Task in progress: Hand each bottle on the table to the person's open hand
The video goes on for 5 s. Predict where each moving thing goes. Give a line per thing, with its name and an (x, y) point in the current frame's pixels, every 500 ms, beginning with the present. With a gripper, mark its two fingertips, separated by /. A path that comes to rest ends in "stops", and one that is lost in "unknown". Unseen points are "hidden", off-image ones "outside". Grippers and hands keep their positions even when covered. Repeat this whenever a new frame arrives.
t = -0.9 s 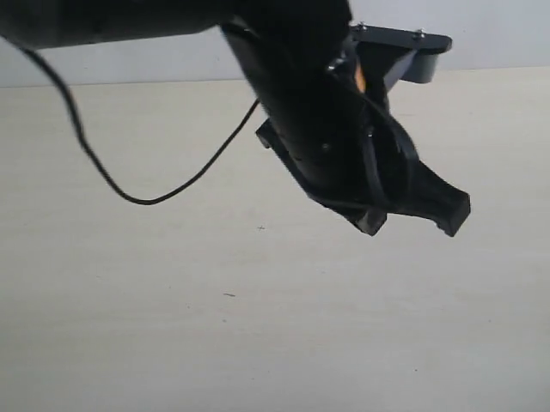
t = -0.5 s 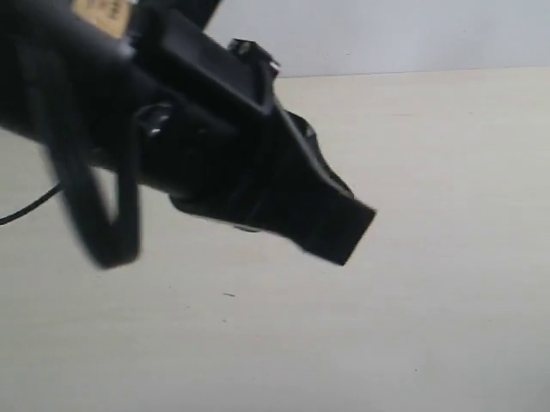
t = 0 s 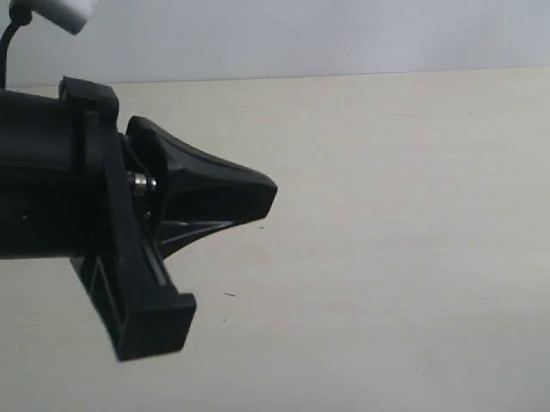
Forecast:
robot's left gripper: (263, 200)/(263, 201) (258, 151)/(259, 152) (258, 157)/(259, 157) (258, 157)/(259, 157) (196, 86)/(197, 87) outside outside outside outside outside outside

